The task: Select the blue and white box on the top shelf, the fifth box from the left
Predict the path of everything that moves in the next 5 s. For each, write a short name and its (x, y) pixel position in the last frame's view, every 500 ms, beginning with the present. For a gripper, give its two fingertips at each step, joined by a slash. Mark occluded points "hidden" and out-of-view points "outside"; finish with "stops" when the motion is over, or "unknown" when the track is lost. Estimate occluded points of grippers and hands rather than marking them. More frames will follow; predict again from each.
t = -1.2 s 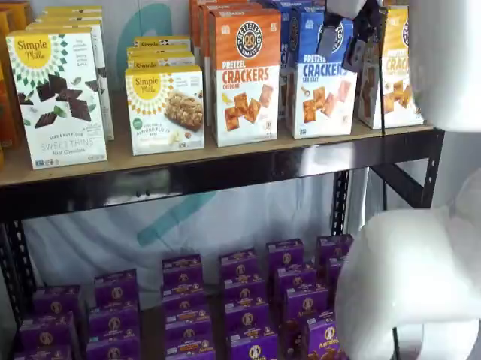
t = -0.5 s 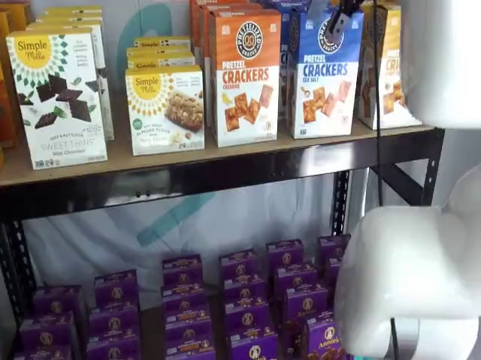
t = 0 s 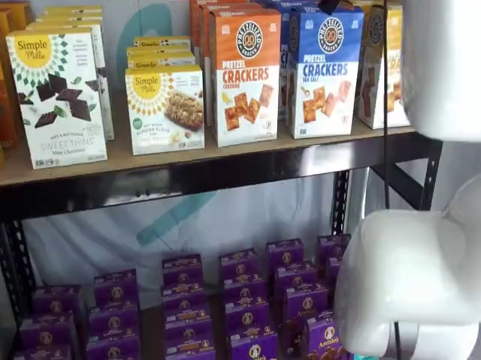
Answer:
robot gripper: (313, 0)/(325, 13) (314, 3)/(325, 21) (316, 12)/(326, 31) (318, 17)/(327, 35) (320, 21)/(328, 39) (323, 26)/(331, 42) (328, 30)/(337, 43) (330, 33)/(338, 45) (329, 36)/(337, 48) (327, 38)/(335, 50) (326, 39)/(333, 51)

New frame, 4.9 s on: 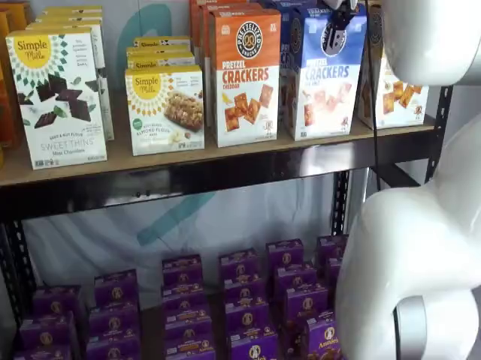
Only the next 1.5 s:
blue and white pretzel crackers box: (327, 74) (328, 73) (332, 70) (345, 81)
robot gripper: (325, 39)/(332, 51) (328, 38)/(335, 50) (334, 32)/(342, 43) (347, 40)/(358, 52)

